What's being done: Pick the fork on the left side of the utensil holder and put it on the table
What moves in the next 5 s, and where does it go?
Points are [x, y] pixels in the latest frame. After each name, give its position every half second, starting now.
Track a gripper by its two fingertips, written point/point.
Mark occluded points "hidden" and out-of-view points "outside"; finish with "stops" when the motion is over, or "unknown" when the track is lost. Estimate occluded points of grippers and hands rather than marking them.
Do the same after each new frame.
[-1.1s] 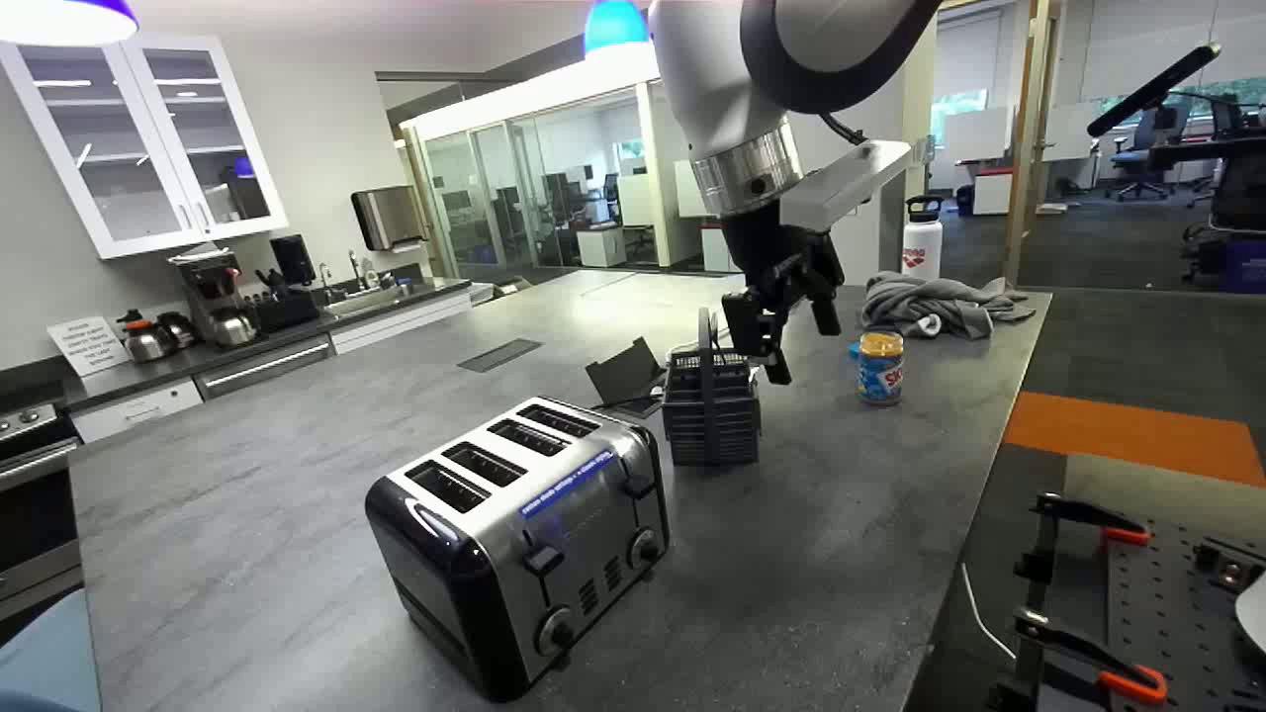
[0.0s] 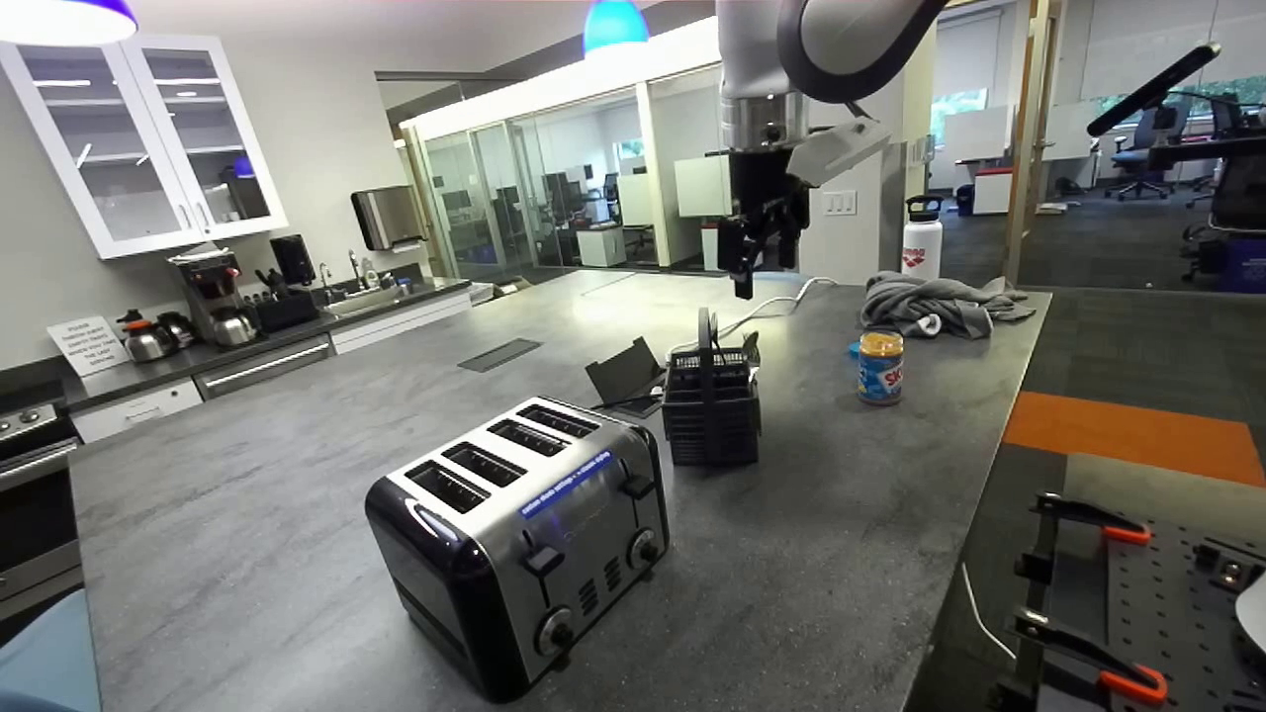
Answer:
silver fork: [740, 400] [740, 400] [740, 400] [740, 400] [740, 400] [740, 400] [740, 400] [737, 391] [738, 366] [751, 327] [766, 331]
gripper: [784, 269]/[745, 297] [790, 274]/[752, 291] [794, 286]/[755, 301] [796, 295]/[758, 311] [791, 310]/[753, 326] [778, 326]/[740, 340] [762, 342]/[747, 348] [747, 346]/[746, 347] [745, 317]/[744, 318] [754, 260]/[753, 261] [770, 267]/[770, 267]

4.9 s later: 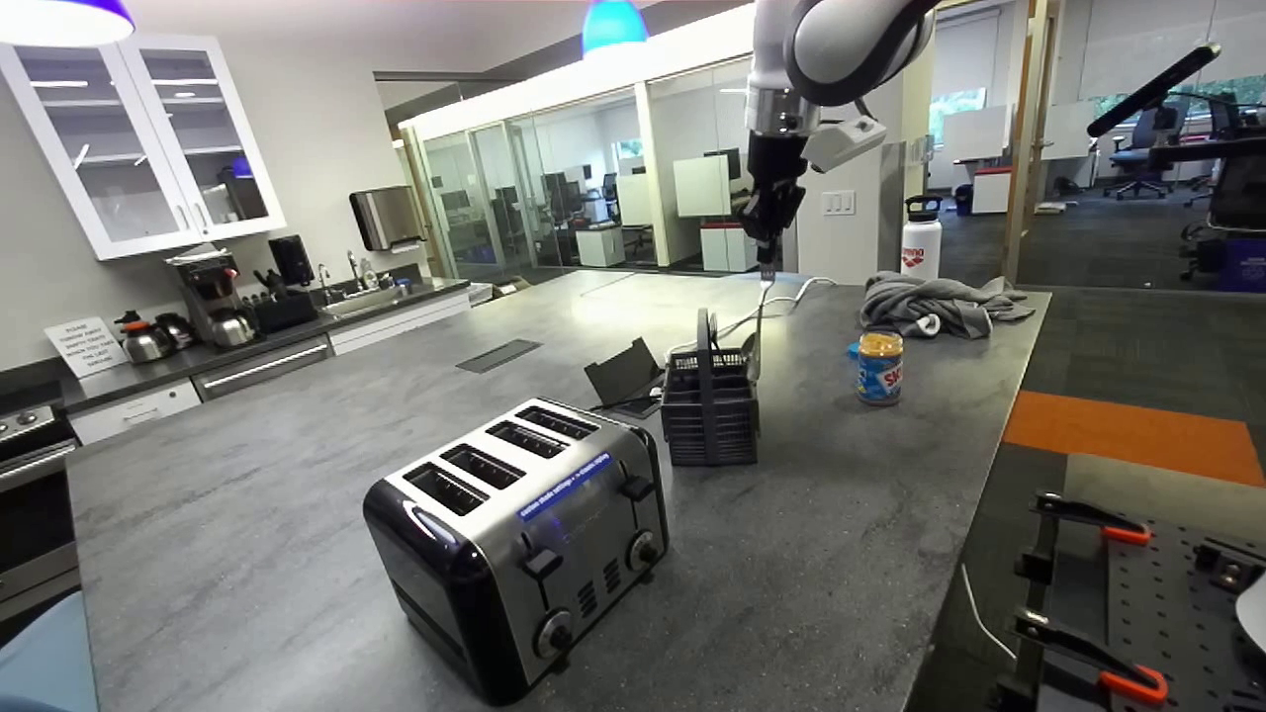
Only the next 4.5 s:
silver fork: [760, 318] [785, 366] [810, 414] [834, 460] [848, 492] [841, 503] [834, 513] stops
gripper: [765, 259]/[764, 260] [789, 302]/[788, 302] [825, 365]/[824, 365] [854, 393]/[853, 393] [862, 423]/[862, 423] [842, 431]/[841, 432] [839, 451]/[830, 459] [829, 422]/[812, 435] [841, 395]/[806, 409] [856, 393]/[817, 410]

